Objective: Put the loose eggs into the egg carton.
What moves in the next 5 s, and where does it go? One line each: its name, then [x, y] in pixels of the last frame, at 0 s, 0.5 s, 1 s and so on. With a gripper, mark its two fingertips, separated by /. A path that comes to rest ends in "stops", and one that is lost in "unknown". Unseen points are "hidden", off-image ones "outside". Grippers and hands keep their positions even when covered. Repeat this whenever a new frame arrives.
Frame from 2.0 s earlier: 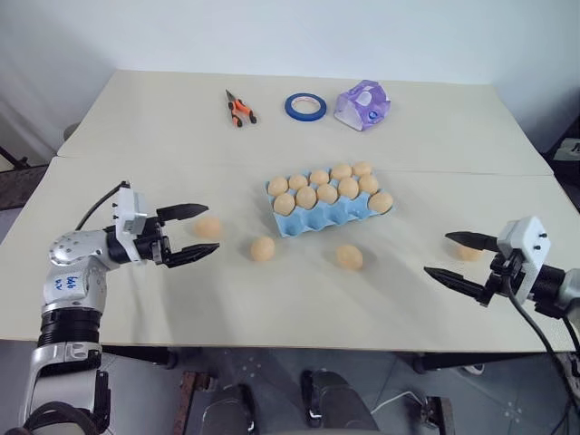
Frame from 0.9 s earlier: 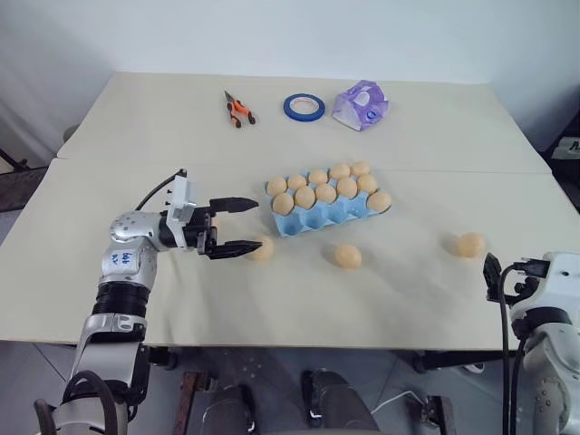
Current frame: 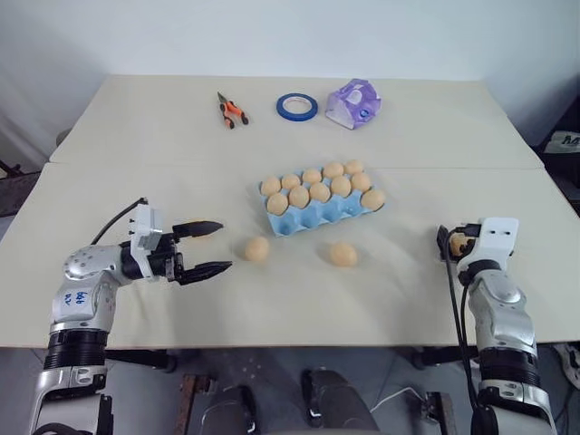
brown egg: [462, 243] [462, 243] [427, 222] [386, 197] [354, 199] [352, 200] [359, 204] [359, 204] [364, 206] [361, 205] [358, 205]
brown egg: [343, 255] [343, 255] [340, 255] [338, 255] [338, 255] [341, 255] [349, 257] [349, 256] [349, 260] [328, 262] [306, 264]
left gripper: [224, 226]/[233, 263] [206, 227]/[218, 263] [204, 224]/[218, 259] [201, 220]/[218, 256] [190, 228]/[212, 262] [196, 220]/[219, 255] [204, 213]/[225, 248] stops
right gripper: [475, 227]/[441, 226] [472, 236]/[437, 237] [436, 214]/[402, 219] [395, 185]/[364, 194] [363, 182]/[331, 198] [362, 173]/[329, 194] [407, 246]/[382, 275] [428, 264]/[406, 297] [371, 243]/[349, 267] [358, 241]/[342, 257] [345, 238]/[336, 247]

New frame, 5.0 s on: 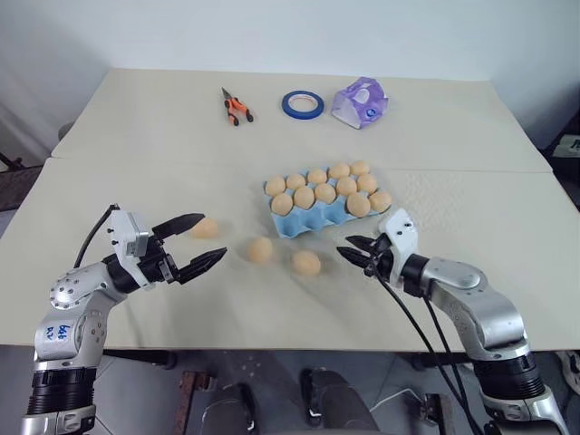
brown egg: [358, 205] [359, 205] [359, 205] [357, 205] [359, 203] [363, 199] [365, 196] [361, 195] [364, 198] [363, 197] [372, 199]
brown egg: [306, 264] [341, 271] [342, 280] [346, 255] [346, 217] [346, 211] [345, 206] [341, 205] [345, 207] [343, 207] [352, 208]
blue egg carton: [326, 200] [327, 200] [327, 200] [326, 200] [328, 199] [331, 196] [333, 194] [329, 193] [333, 195] [333, 195] [340, 196]
left gripper: [205, 215]/[227, 248] [202, 217]/[225, 250] [204, 218]/[227, 252] [202, 218]/[225, 251] [201, 216]/[224, 249] [198, 216]/[222, 249] [195, 217]/[219, 248] [179, 225]/[208, 253] [195, 235]/[227, 264] [250, 233]/[279, 253] [266, 230]/[289, 247]
right gripper: [345, 238]/[336, 247] [336, 249]/[315, 281] [339, 257]/[319, 285] [348, 242]/[327, 263] [353, 205]/[327, 226] [354, 195]/[329, 220] [363, 197]/[341, 227] [413, 238]/[402, 281] [421, 237]/[411, 279] [421, 243]/[409, 283] [418, 250]/[406, 290]

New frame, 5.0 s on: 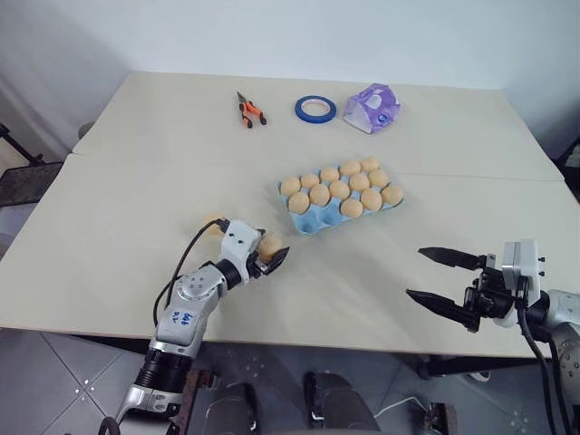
brown egg: [269, 247] [290, 235] [329, 208] [343, 197] [338, 214] [336, 215] [335, 213] [334, 214] [333, 214] [332, 214] [339, 215]
brown egg: [215, 225] [217, 225] [220, 224] [223, 224] [221, 226] [218, 227] [220, 224] [219, 225] [216, 225] [213, 221] [243, 169]
left gripper: [266, 230]/[289, 247] [286, 222]/[309, 235] [327, 196]/[349, 210] [343, 182]/[363, 197] [347, 183]/[373, 209] [318, 180]/[345, 206] [203, 228]/[230, 250] [165, 231]/[194, 247] [190, 216]/[214, 230] [217, 211]/[233, 222] [256, 159]/[268, 175]
right gripper: [418, 250]/[406, 290] [419, 250]/[406, 291] [416, 248]/[403, 289] [408, 240]/[395, 281] [419, 227]/[400, 265] [426, 220]/[405, 255] [425, 225]/[409, 259] [425, 223]/[410, 259] [427, 225]/[411, 261] [430, 229]/[412, 265] [433, 231]/[414, 266]

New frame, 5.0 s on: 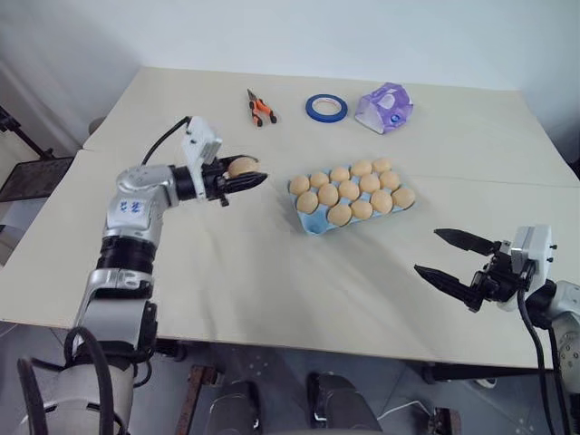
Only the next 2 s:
brown egg: [243, 169] [298, 199] [307, 214] [310, 220] [304, 220]
left gripper: [256, 159]/[268, 175] [313, 188]/[319, 209] [322, 204]/[330, 224] [327, 178]/[337, 207] [248, 184]/[259, 214]
right gripper: [433, 231]/[414, 266] [427, 230]/[408, 271] [428, 232]/[406, 272] [428, 232]/[405, 270] [416, 225]/[400, 265]

